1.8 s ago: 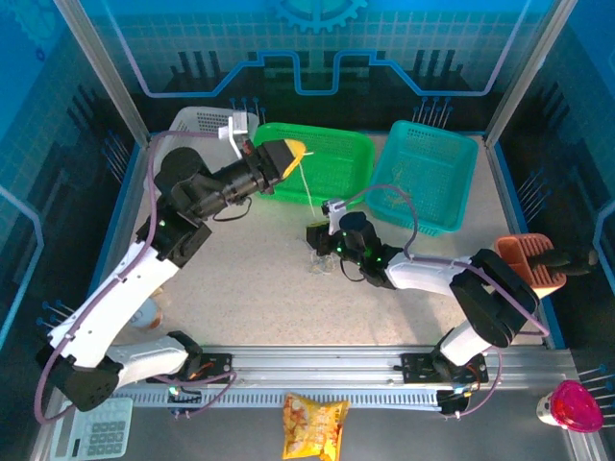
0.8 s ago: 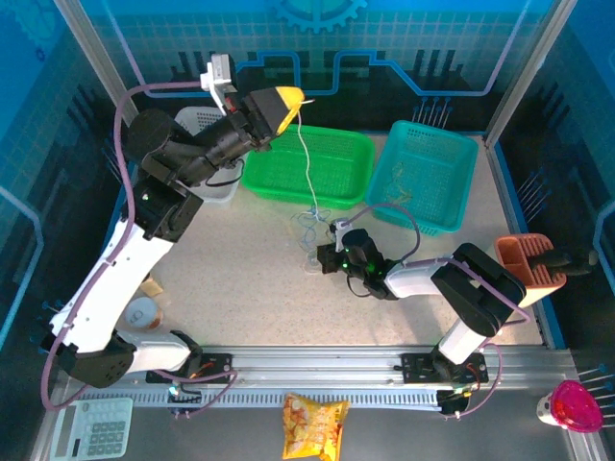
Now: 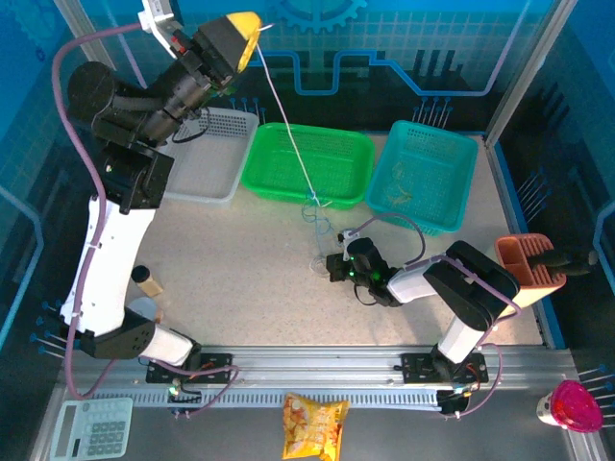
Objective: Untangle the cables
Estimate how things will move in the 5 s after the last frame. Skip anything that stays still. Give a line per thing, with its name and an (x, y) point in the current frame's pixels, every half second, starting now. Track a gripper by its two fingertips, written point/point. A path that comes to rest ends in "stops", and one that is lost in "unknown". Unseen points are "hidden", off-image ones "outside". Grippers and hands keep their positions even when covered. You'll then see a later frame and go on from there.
white cable: (293, 134) (275, 177) (270, 218) (264, 258) (273, 257) (273, 257) (273, 257) (273, 257) (274, 257) (276, 257) (290, 234)
blue cable: (314, 211) (272, 227) (276, 242) (281, 256) (280, 256) (280, 256) (280, 256) (280, 256) (280, 256) (280, 256) (291, 252)
yellow cable: (318, 233) (300, 237) (303, 241) (307, 245) (307, 245) (307, 245) (307, 245) (307, 245) (307, 245) (307, 245) (314, 241)
blue cable: (322, 242) (295, 247) (303, 251) (311, 255) (311, 255) (311, 255) (311, 255) (311, 255) (311, 255) (311, 255) (317, 249)
white cable: (320, 239) (294, 243) (296, 249) (298, 255) (298, 255) (298, 255) (298, 255) (298, 255) (298, 255) (298, 255) (303, 253)
robot's left gripper: (255, 17)/(255, 17) (290, 106)/(290, 106) (287, 174)/(287, 174) (276, 226)/(277, 226) (273, 234)/(283, 227) (273, 222)/(288, 212) (274, 215)/(289, 204) (273, 213)/(290, 202) stops
robot's right gripper: (329, 258)/(329, 258) (316, 250)/(329, 246) (325, 231)/(341, 227) (360, 243)/(379, 246) (359, 247)/(378, 252) (363, 249)/(371, 251) (355, 231)/(355, 231) (351, 235)/(366, 239) (356, 244)/(367, 248) (364, 247)/(364, 247) (353, 222)/(353, 222)

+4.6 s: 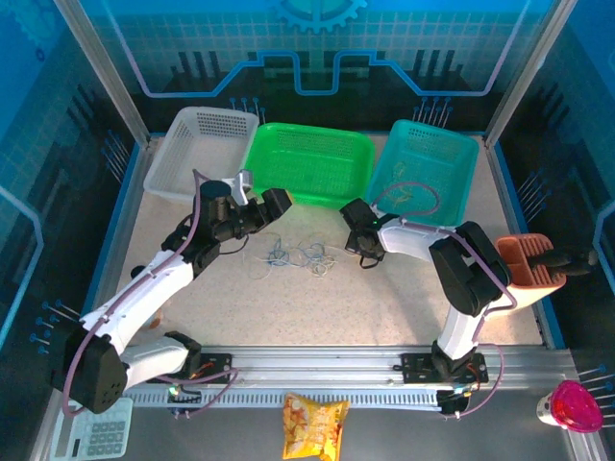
white cable: (277, 257) (293, 228) (309, 199) (322, 180) (320, 201) (317, 213) (314, 215) (318, 188) (318, 154) (312, 133) (303, 130)
blue cable: (280, 256) (293, 251) (307, 245) (319, 243) (321, 254) (322, 258) (322, 258) (318, 257) (313, 254) stops
yellow cable: (307, 245) (316, 240) (325, 235) (334, 235) (343, 258) (347, 267) (347, 267) (337, 255) (325, 245) (322, 242) (323, 241)
blue cable: (311, 255) (318, 248) (325, 240) (332, 238) (341, 255) (344, 261) (344, 261) (334, 257) (323, 252) stops
white cable: (323, 263) (331, 254) (339, 245) (347, 242) (352, 265) (355, 275) (355, 275) (344, 270) (335, 267) stops
white cable: (298, 255) (304, 252) (310, 250) (314, 250) (311, 259) (309, 263) (309, 263) (304, 261) (299, 259) stops
robot's left gripper: (276, 210)/(292, 198) (276, 210)/(292, 198) (274, 208)/(292, 198) (273, 201)/(293, 194) (283, 175)/(293, 165) (291, 164)/(297, 157) (297, 161)/(297, 160) (305, 126)/(305, 126) (303, 75)/(303, 74) (296, 44)/(296, 44) (300, 52)/(300, 52)
robot's right gripper: (364, 247)/(364, 247) (350, 213)/(350, 213) (333, 162)/(333, 162) (328, 143)/(328, 143) (321, 174)/(321, 174) (309, 179)/(309, 179) (304, 183)/(304, 183) (304, 203)/(323, 197) (319, 228)/(339, 224) (322, 238)/(342, 235) (339, 220)/(360, 218)

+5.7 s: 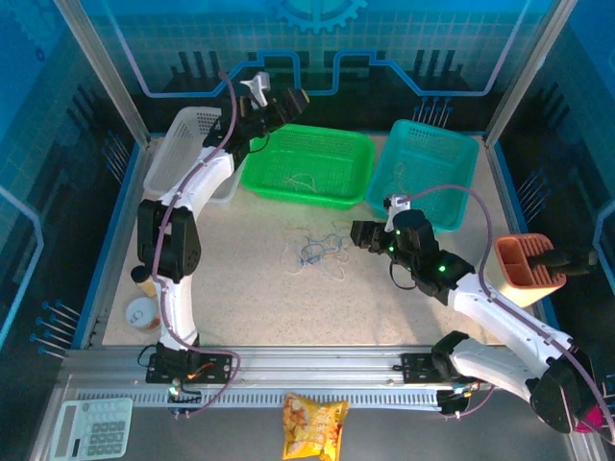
blue cable: (314, 250) (314, 250) (314, 250) (314, 250) (314, 250) (314, 250) (319, 243) (327, 232) (336, 213) (335, 189) (323, 175)
yellow cable: (323, 241) (323, 241) (323, 241) (323, 241) (323, 241) (323, 241) (328, 237) (336, 230) (343, 220) (349, 224) (349, 223)
blue cable: (322, 247) (322, 247) (322, 247) (322, 247) (322, 247) (322, 247) (325, 245) (330, 243) (340, 234) (347, 230) (345, 228)
white cable: (335, 265) (335, 265) (335, 265) (335, 265) (335, 265) (335, 265) (339, 265) (344, 264) (345, 255) (343, 253) (339, 253)
white cable: (297, 258) (297, 258) (297, 258) (297, 258) (297, 258) (297, 258) (304, 254) (315, 246) (327, 234) (340, 219) (342, 211)
robot's left gripper: (288, 110)/(306, 97) (273, 111)/(294, 99) (290, 217)/(314, 210) (315, 229)/(331, 228) (337, 240)/(352, 242) (341, 245)/(343, 246) (342, 223)/(342, 223) (339, 210)/(339, 210) (345, 188)/(345, 188) (334, 143)/(335, 143) (311, 122)/(311, 122)
robot's right gripper: (356, 223)/(378, 223) (357, 220)/(379, 221) (361, 227)/(382, 231) (367, 239)/(387, 244) (382, 242)/(402, 249) (383, 242)/(402, 248) (373, 240)/(392, 246) (354, 229)/(371, 232) (330, 214)/(348, 215) (333, 224)/(345, 224) (336, 240)/(348, 240)

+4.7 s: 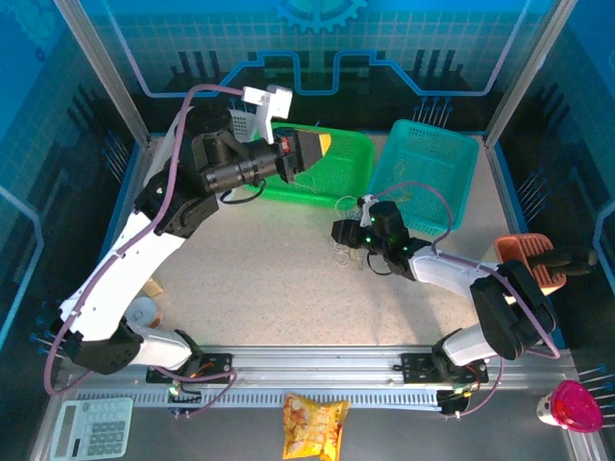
blue cable: (334, 180) (315, 171) (296, 163) (272, 155) (247, 148) (260, 162) (261, 177) (265, 175) (270, 168) (275, 162) (267, 118)
yellow cable: (352, 228) (346, 219) (341, 211) (338, 221) (335, 231) (329, 235) (307, 258) (299, 259) (296, 255) (292, 250) (294, 245)
blue cable: (349, 229) (343, 228) (337, 227) (326, 226) (315, 225) (313, 228) (288, 246) (283, 246) (283, 242) (283, 237) (291, 238)
white cable: (346, 213) (340, 210) (333, 207) (308, 207) (283, 207) (288, 221) (269, 235) (264, 231) (266, 224) (267, 216) (280, 228)
robot's left gripper: (328, 138)/(328, 138) (301, 116)/(301, 116) (273, 96)/(273, 96) (246, 94)/(246, 94) (183, 45)/(183, 45) (231, 76)/(232, 76) (252, 91)/(253, 91) (258, 90)/(258, 90) (261, 87)/(261, 86) (267, 85)/(267, 85) (254, 30)/(254, 30)
robot's right gripper: (334, 227)/(346, 228) (342, 244)/(342, 244) (347, 250)/(348, 250) (353, 250)/(354, 250) (369, 255)/(370, 255) (352, 251)/(355, 251) (321, 238)/(340, 234) (296, 232)/(314, 225) (274, 244)/(290, 237) (265, 243)/(275, 240) (277, 246)/(277, 246)

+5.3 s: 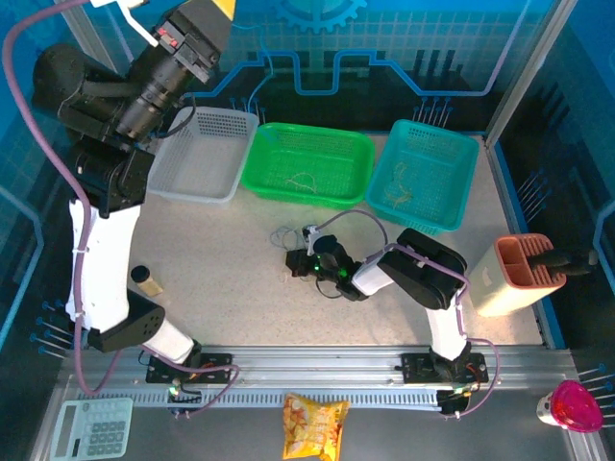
blue cable: (261, 81) (275, 125) (226, 136) (207, 139) (206, 160) (215, 175) stops
robot's left gripper: outside (249, 38)/(249, 38) (214, 41)/(214, 41) (183, 64)/(183, 64) (191, 103)/(195, 101) (174, 121)/(199, 102) (219, 125)/(245, 113) (272, 202)/(300, 199) (260, 226)/(290, 219) (250, 218)/(279, 208) (243, 214)/(272, 203)
robot's right gripper: (286, 255)/(286, 255) (283, 249)/(284, 248) (281, 241)/(297, 239) (298, 233)/(317, 227) (330, 229)/(352, 224) (337, 229)/(359, 225) (348, 208)/(371, 207) (352, 208)/(375, 209) (324, 225)/(344, 224) (314, 220)/(330, 221) (312, 223)/(323, 223)

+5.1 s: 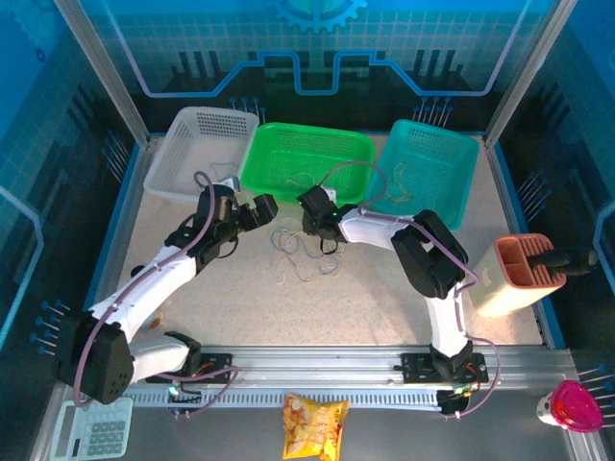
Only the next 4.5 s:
yellow cable: (299, 253) (299, 253) (299, 238) (293, 198) (298, 161) (333, 138) (401, 129) (406, 162) (404, 180) (401, 190)
robot's left gripper: (243, 214)/(271, 203) (241, 217)/(269, 206) (243, 216)/(271, 206) (258, 202)/(284, 196) (268, 202)/(293, 197) stops
robot's right gripper: (311, 222)/(321, 223) (313, 222)/(313, 222) (310, 193)/(310, 193) (305, 155)/(305, 155) (309, 133)/(309, 133) (359, 99)/(359, 99) (436, 68)/(436, 68) (453, 100)/(453, 100) (437, 136)/(443, 137) (435, 137)/(458, 145)

